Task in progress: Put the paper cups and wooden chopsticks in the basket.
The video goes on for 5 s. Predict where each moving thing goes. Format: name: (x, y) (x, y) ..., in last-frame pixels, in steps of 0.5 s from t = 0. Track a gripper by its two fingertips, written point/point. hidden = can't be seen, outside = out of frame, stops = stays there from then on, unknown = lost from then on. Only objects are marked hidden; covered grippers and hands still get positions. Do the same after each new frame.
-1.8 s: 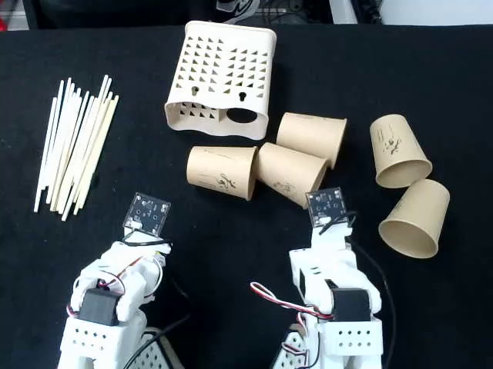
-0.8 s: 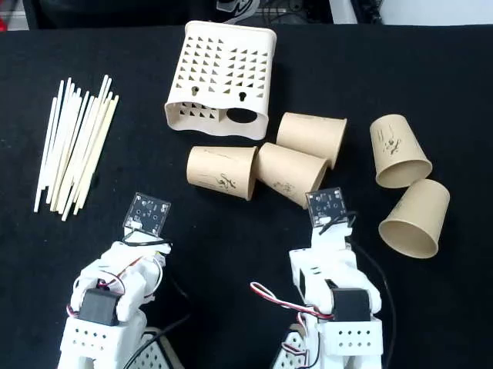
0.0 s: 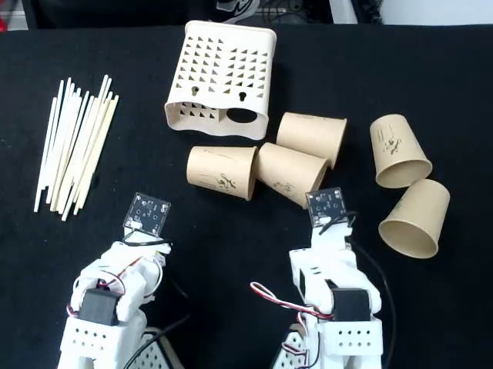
beige plastic basket: (222, 81) (222, 81) (222, 81) (222, 81) (222, 81) (215, 79) (208, 77) (203, 85) (201, 107) (200, 125) (200, 127)
brown paper cup: (223, 171) (223, 171) (223, 171) (223, 171) (223, 171) (223, 171) (223, 171) (224, 194) (229, 249) (231, 298) (223, 321)
left gripper: (139, 242)/(146, 244) (118, 176)/(126, 177) (108, 136)/(144, 131) (119, 121)/(159, 115) (134, 122)/(171, 123) (144, 115)/(169, 115) (154, 107)/(167, 107) (158, 102)/(165, 100) (155, 98)/(161, 96) (151, 97)/(160, 92) (147, 104)/(170, 93)

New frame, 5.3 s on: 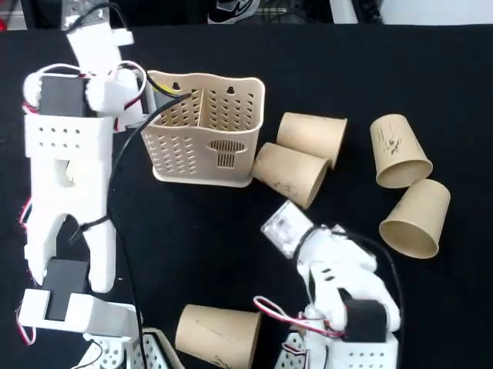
brown paper cup: (290, 174) (290, 174) (290, 174) (290, 174) (290, 174) (290, 174) (297, 171) (314, 166) (320, 154) (282, 115) (250, 86)
brown paper cup: (312, 138) (312, 138) (312, 138) (312, 138) (312, 138) (312, 138) (320, 128) (340, 102) (356, 75) (359, 48) (360, 25)
left gripper: (145, 108)/(176, 93) (137, 178)/(164, 158) (132, 286)/(156, 267) (140, 264)/(171, 255) (114, 223)/(148, 218) (90, 219)/(121, 217) (96, 224)/(127, 223) stops
right gripper: (320, 256)/(325, 251) (322, 244)/(328, 240) (331, 240)/(337, 235) (327, 248)/(333, 243) (318, 233)/(333, 222) (312, 203)/(339, 190) (312, 186)/(344, 176) (314, 180)/(344, 171) (310, 169)/(337, 158) (275, 137)/(303, 117) (245, 114)/(274, 85)

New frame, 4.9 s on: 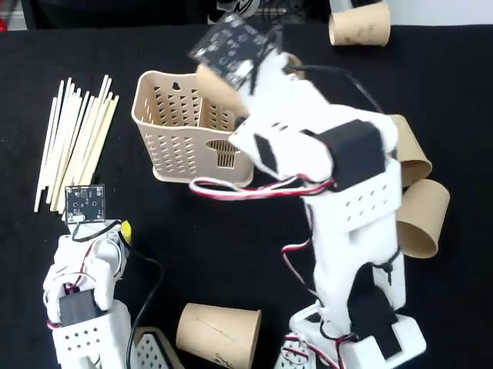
brown paper cup: (251, 85) (247, 89) (243, 94) (239, 99) (233, 105) (228, 110) stops
brown paper cup: (398, 152) (398, 152) (398, 152) (398, 152) (398, 152) (398, 152) (398, 152) (397, 152) (391, 151) (381, 143) (331, 144)
right gripper: (248, 112)/(276, 85) (234, 119)/(267, 87) (221, 125)/(258, 90) (241, 140)/(279, 103) (312, 166)/(344, 134) (372, 192)/(402, 161) (389, 202)/(424, 171) (397, 178)/(425, 156) (402, 163)/(417, 153) (395, 150)/(402, 149) (358, 141)/(365, 139)

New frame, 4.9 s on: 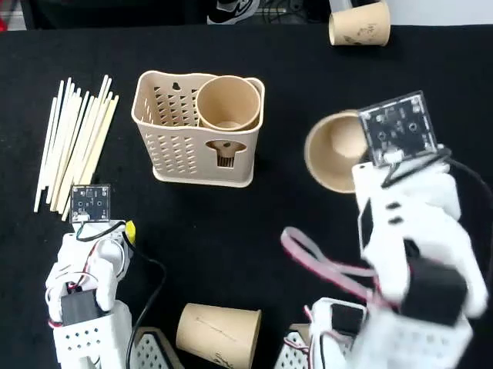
brown paper cup: (344, 151) (276, 119) (239, 96) (230, 92) (228, 101) stops
brown paper cup: hidden hidden (417, 220) (417, 220) (417, 220) (417, 220) (417, 220) (417, 218) (416, 211) (372, 177) (286, 137)
right gripper: (371, 149)/(379, 147) (303, 109)/(311, 106) (264, 84)/(272, 81) (255, 82)/(263, 78) (252, 74)/(269, 66) (360, 119)/(380, 105) (407, 211)/(428, 190) (417, 228)/(439, 212) (424, 213)/(437, 207) (388, 175)/(397, 172) (311, 137)/(320, 132)

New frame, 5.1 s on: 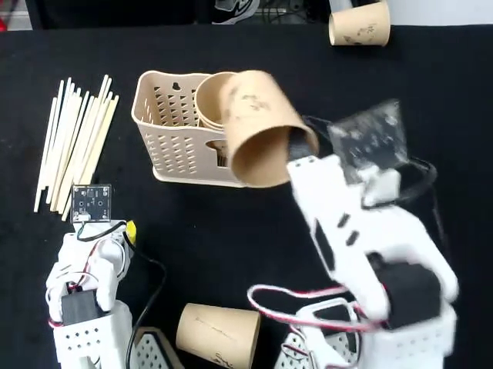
brown paper cup: (267, 129) (240, 115) (230, 90) (228, 101) stops
right gripper: (293, 129)/(303, 124) (260, 98)/(268, 95) (253, 85)/(262, 81) (257, 72)/(277, 66) (288, 168)/(304, 157) (278, 267)/(287, 251) (261, 313)/(263, 294) (255, 321)/(253, 303) (250, 329)/(243, 311) (241, 333)/(236, 318) (231, 327)/(228, 317)

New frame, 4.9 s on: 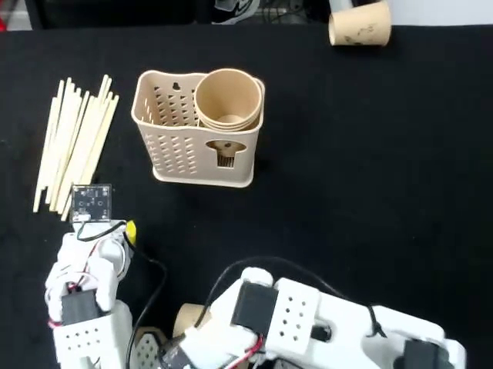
brown paper cup: (213, 337) (202, 316) (212, 298) (226, 307) (226, 309) (225, 307) (222, 292) (233, 219) (238, 124) (238, 92) (229, 96)
right gripper: (233, 332)/(230, 322) (220, 306)/(220, 298) (225, 278)/(227, 271) (250, 291)/(253, 272) (252, 303)/(247, 285) (245, 303)/(240, 291) (238, 285)/(239, 277) (252, 206)/(258, 200) (260, 102)/(268, 97) (255, 82)/(263, 76) (234, 48)/(249, 39)

